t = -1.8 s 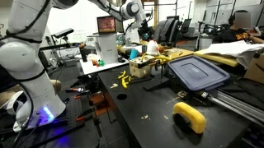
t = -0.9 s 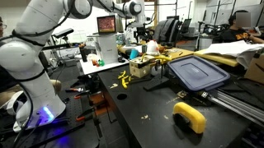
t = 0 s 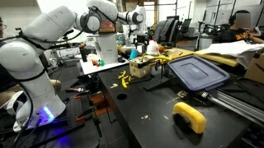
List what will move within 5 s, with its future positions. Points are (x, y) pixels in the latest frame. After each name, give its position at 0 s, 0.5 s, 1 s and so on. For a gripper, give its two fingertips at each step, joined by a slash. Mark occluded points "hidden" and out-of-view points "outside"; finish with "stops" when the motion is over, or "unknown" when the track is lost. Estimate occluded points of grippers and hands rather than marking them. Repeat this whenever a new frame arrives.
gripper: (145, 50)/(137, 49) (145, 50)/(137, 50) (145, 53)/(136, 52) (145, 53)/(136, 53) (146, 52)/(137, 52) (147, 51)/(138, 51) (147, 50)/(138, 51) (147, 51)/(138, 52) (147, 54)/(138, 54) (147, 55)/(139, 56) (145, 56)/(142, 56)

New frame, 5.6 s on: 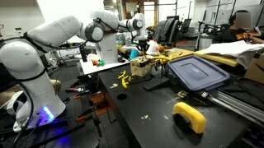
yellow T-handle hex key: (143, 59) (143, 57) (144, 55) (144, 54) (143, 53) (142, 49) (140, 45) (138, 41) (140, 40) (142, 44) (143, 48)
gripper: (145, 55)/(143, 55) (146, 51)/(144, 51) (147, 50)/(145, 50) (146, 50)/(144, 50) (144, 51)/(142, 50) (144, 47)/(142, 47) (141, 41)/(140, 42) (139, 35)/(137, 35) (141, 34)/(140, 35) (142, 39)/(141, 39) (144, 43)/(143, 43)

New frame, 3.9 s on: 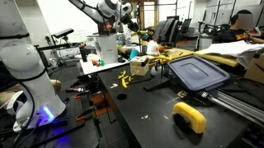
yellow T-handle hex key: (140, 39) (141, 43) (143, 47) (144, 50) (148, 55) (154, 59) (157, 61) (158, 62) stops
gripper: (140, 34)/(139, 34) (142, 38)/(141, 38) (143, 42)/(142, 41) (145, 46)/(145, 46) (149, 51)/(149, 50) (154, 54)/(154, 53) (157, 57)/(158, 56) (158, 58)/(158, 58) stops

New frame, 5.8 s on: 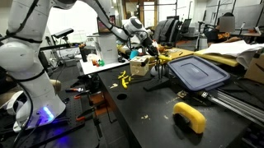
gripper: (158, 59)/(159, 59) (159, 59)/(159, 59) (159, 60)/(159, 60) (159, 61)/(160, 61) (159, 61)/(160, 61) (159, 61)/(160, 60) (156, 62)/(159, 60) (154, 61)/(158, 58) (152, 56)/(154, 54) (149, 49)/(148, 46) (148, 47)/(143, 43)

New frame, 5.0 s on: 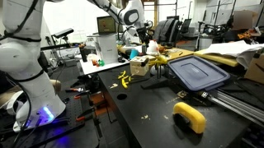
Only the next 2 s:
gripper: (148, 47)/(143, 43) (142, 47)/(136, 42) (136, 47)/(130, 42) (132, 44)/(126, 40) (125, 39)/(119, 36)

